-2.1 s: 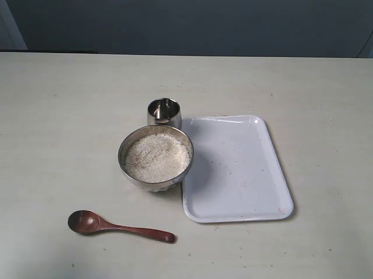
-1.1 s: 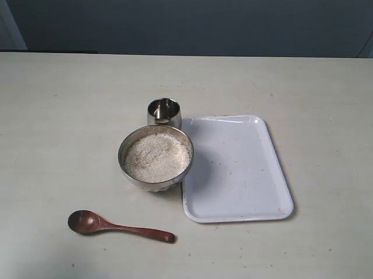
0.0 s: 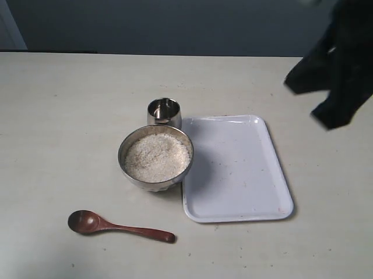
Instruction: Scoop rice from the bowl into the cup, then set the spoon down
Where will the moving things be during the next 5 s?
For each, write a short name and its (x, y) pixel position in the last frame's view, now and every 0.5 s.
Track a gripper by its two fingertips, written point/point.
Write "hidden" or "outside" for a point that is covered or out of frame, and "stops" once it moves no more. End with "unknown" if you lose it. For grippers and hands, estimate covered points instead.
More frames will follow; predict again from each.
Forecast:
dark red wooden spoon: (118, 227) (118, 227) (118, 227) (110, 223) (110, 223) (110, 223) (110, 222) (108, 226) (103, 218) (150, 169) hidden
black robot gripper: (328, 128)/(335, 119) (248, 189)/(253, 173) (168, 250)/(171, 227) (159, 245)/(162, 226) (162, 246)/(164, 231) (156, 241)/(159, 226) (150, 237)/(154, 223) (149, 240)/(152, 231) (148, 228)/(150, 221) (195, 177)/(196, 169) (221, 149)/(222, 142)

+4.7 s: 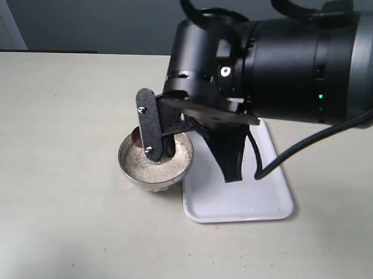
dark red wooden spoon: (183, 139) hidden hidden hidden hidden hidden hidden (185, 149) (191, 134) (193, 122) (196, 113)
black robot gripper: (226, 147)/(227, 139) (217, 151)/(218, 144) (210, 156)/(211, 149) (209, 157)/(210, 150) (205, 163)/(206, 156) (205, 167)/(207, 160) (209, 169)/(212, 163) (220, 161)/(222, 154) (224, 148)/(227, 142) (226, 138)/(229, 133) (230, 130)/(233, 124)

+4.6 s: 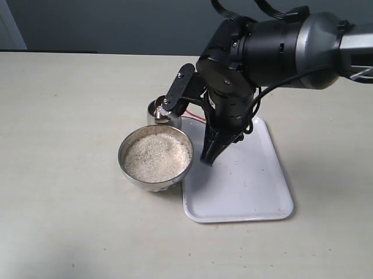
dark red wooden spoon: (196, 118) (196, 111) (198, 104) (199, 98) (193, 97) (194, 93) (195, 88) (219, 92) (250, 114) (240, 141) (236, 157)
black robot gripper: (230, 134)/(233, 128) (230, 128)/(233, 122) (232, 121)/(234, 115) (234, 112)/(236, 106) (231, 108)/(233, 102) (231, 105)/(233, 99) (232, 102)/(234, 96) (248, 114)/(254, 111) (270, 145)/(282, 147) (260, 171)/(271, 174) (254, 186)/(265, 188)

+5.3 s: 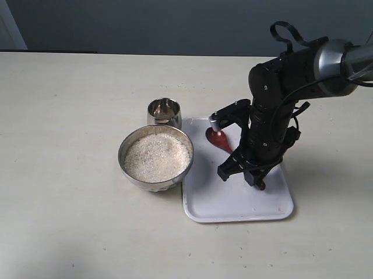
black robot gripper: (252, 185)/(263, 187) (248, 189)/(268, 187) (276, 155)/(295, 146) outside outside outside outside outside outside outside outside

